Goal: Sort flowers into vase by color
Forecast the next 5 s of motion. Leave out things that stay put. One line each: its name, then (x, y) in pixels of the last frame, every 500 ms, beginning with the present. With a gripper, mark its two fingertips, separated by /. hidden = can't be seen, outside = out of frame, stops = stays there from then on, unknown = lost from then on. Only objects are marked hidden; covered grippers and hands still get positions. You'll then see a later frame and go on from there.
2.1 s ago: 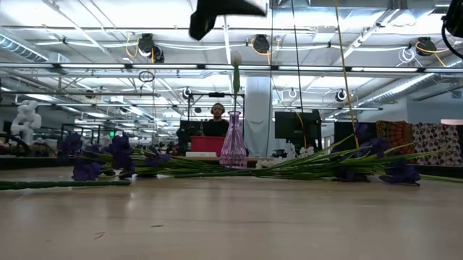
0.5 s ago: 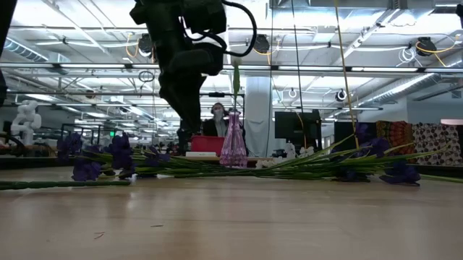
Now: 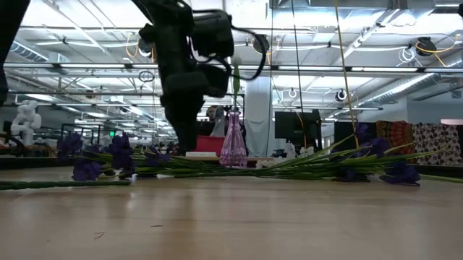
purple iris bunch: (134, 162) (132, 162) (132, 161) (137, 101) (182, 36) (227, 7) (204, 5) (205, 2) hidden hidden hidden
robot's left gripper: (189, 151)/(190, 149) (183, 167)/(184, 168) (183, 166)/(183, 166) (181, 106)/(181, 106) (225, 38)/(225, 38) outside outside outside outside outside outside

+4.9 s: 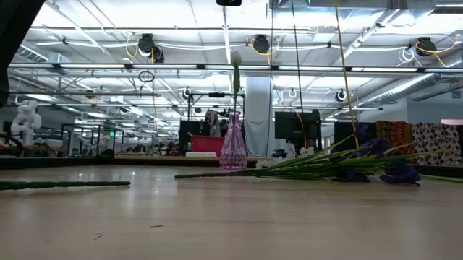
robot's left gripper: outside outside outside outside (221, 34)/(222, 23) (232, 29)/(231, 15) outside outside outside outside (245, 2)/outside

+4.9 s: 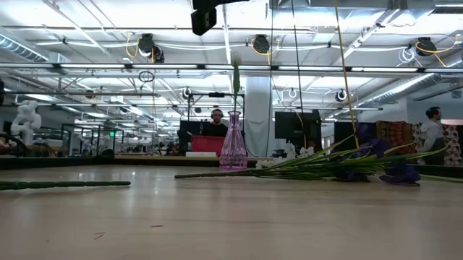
robot's left gripper: outside (225, 39)/(228, 25) (226, 38)/(228, 25) (207, 48)/(209, 36) (190, 69)/(192, 60) (195, 75)/(198, 68) (210, 69)/(217, 61) (205, 72)/(213, 64) (188, 82)/(194, 76) (185, 83)/(190, 78) (144, 113)/(143, 110)
robot's right gripper: outside outside outside outside (413, 76)/(413, 76) (364, 82)/(364, 82) (327, 104)/(327, 104) (318, 123)/(318, 123) (317, 144)/(326, 146) (318, 174)/(331, 174) (318, 179)/(323, 179)

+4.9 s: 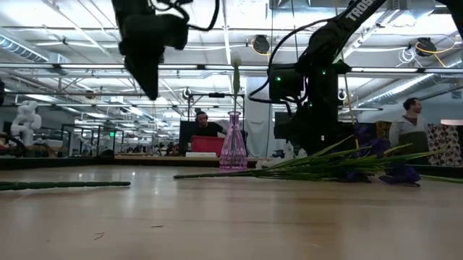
purple iris bunch: (335, 165) (336, 166) (322, 166) stops
bunch of small white flowers: (289, 159) (282, 141) (266, 65) (262, 47) (257, 29) (244, 27) (240, 27) (240, 28) (237, 33) (233, 49) (229, 64)
robot's left gripper: (152, 100)/(154, 97) (110, 160)/(109, 160) (136, 159)/(139, 157) (141, 158)/(145, 156) stops
robot's right gripper: (316, 178)/(325, 178) (308, 170)/(309, 170) (276, 85)/(276, 85) (262, 44)/(262, 44) (255, 43)/(255, 44) (239, 51)/(239, 51) (240, 59)/(240, 59) (242, 55)/(242, 55) (235, 61)/(235, 61) (234, 72)/(234, 72) (232, 88)/(235, 89)

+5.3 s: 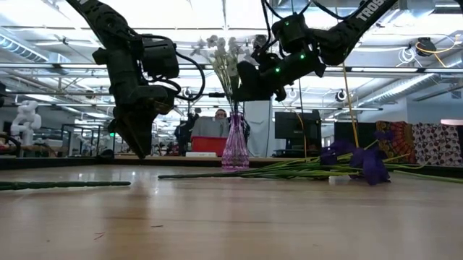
purple iris bunch: (322, 167) (322, 167) (322, 167) (322, 167) (322, 167) (322, 167) (318, 156) (298, 105) (279, 53) (264, 11) (266, 6)
robot's left gripper: (143, 157)/(147, 154) (143, 157)/(147, 154) (141, 157)/(145, 154) (128, 158)/(131, 154) (143, 138)/(149, 131) (238, 98)/(243, 92) (246, 159)/(249, 156) (236, 172)/(236, 172) (239, 90)/(239, 90) outside outside
robot's right gripper: (233, 96)/(239, 98) (263, 79)/(270, 81) (327, 99)/(327, 99) (373, 106)/(373, 106) (412, 110)/(412, 110) (420, 110)/(420, 110) (417, 105)/(417, 105) (411, 103)/(411, 103) (406, 101)/(406, 101) (338, 32)/(338, 32) outside

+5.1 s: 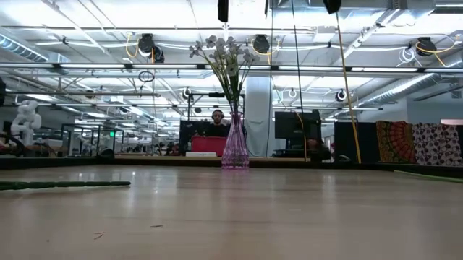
robot's left gripper: outside outside outside outside outside outside outside outside outside (237, 19)/(239, 6) (237, 28)/(239, 15)

